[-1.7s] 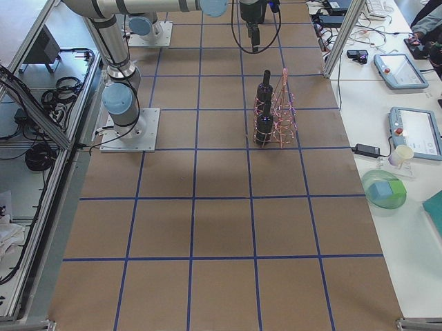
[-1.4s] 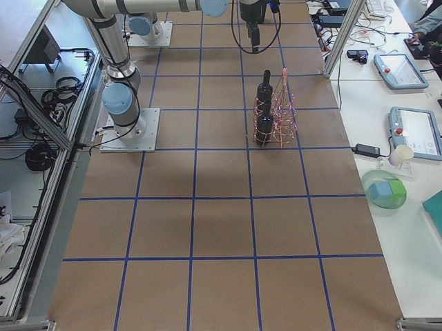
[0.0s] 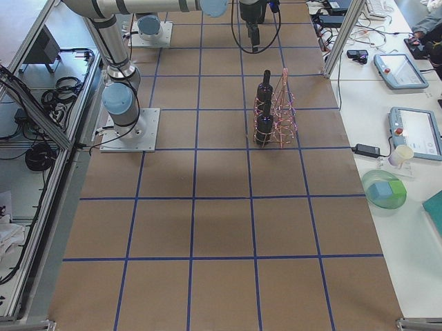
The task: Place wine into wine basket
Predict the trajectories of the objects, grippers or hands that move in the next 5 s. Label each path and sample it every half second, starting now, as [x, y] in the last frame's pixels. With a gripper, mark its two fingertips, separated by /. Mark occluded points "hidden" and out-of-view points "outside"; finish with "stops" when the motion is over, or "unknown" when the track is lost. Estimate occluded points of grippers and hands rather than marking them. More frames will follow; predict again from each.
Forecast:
dark wine bottle: [262, 7] [262, 7] [262, 7] [262, 7] [262, 7] [262, 7] [262, 7] [262, 7] [261, 10] [261, 13] [256, 20]
robot's left gripper: outside outside outside outside outside outside outside outside outside outside [251, 3]/[253, 6]

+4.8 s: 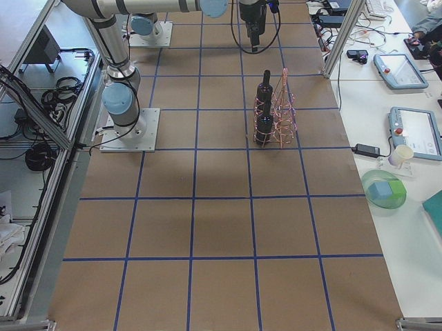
dark wine bottle: [261, 15] [250, 26] [238, 37] [227, 49] [225, 51] [223, 53] stops
robot's left gripper: outside [243, 12]/[244, 16] [230, 27]/[230, 30] [224, 33]/[224, 36] [223, 35]/[223, 39] [221, 36]/[221, 40] [221, 35]/[221, 41] [222, 30]/[222, 38] [239, 7]/[241, 14] outside outside
robot's right gripper: [251, 37]/[255, 51] [251, 37]/[255, 51] [251, 37]/[255, 51] [251, 38]/[255, 51] [251, 38]/[255, 51] [251, 38]/[255, 51] [251, 39]/[255, 52] [248, 39]/[252, 53] [245, 33]/[246, 47] [234, 19]/[233, 31] [227, 21]/[226, 31]

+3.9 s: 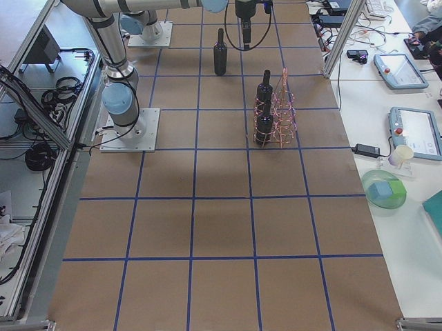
dark wine bottle: [220, 54] [220, 54] [220, 54] [220, 54] [222, 52] [223, 50] [228, 52] [240, 63] [253, 74] [264, 81] [273, 87]
robot's left gripper: [237, 10]/[239, 17] outside outside outside outside stops
robot's right gripper: [246, 35]/[247, 48] [235, 20]/[234, 32] [227, 20]/[226, 30] [225, 31]/[224, 39] [222, 33]/[221, 41] [221, 35]/[221, 38] [228, 28]/[227, 32] [239, 40]/[239, 45] [254, 51]/[254, 57] [269, 58]/[270, 64] [276, 67]/[278, 72]

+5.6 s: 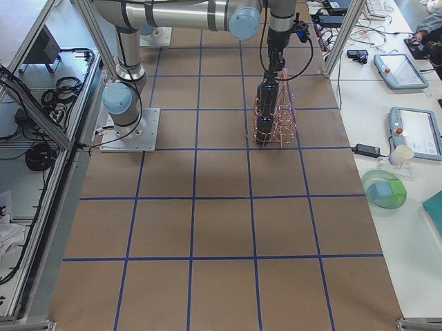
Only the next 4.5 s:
dark wine bottle: [269, 92] [268, 94] [267, 96] [266, 100] [265, 106] stops
robot's right gripper: [272, 71]/[274, 76] [272, 71]/[274, 76] [271, 73]/[273, 78] [269, 81]/[272, 86] [266, 87]/[268, 92] [267, 83]/[271, 92] [258, 61]/[264, 74] [242, 38]/[244, 51] [236, 28]/[237, 41] [235, 27]/[235, 41]

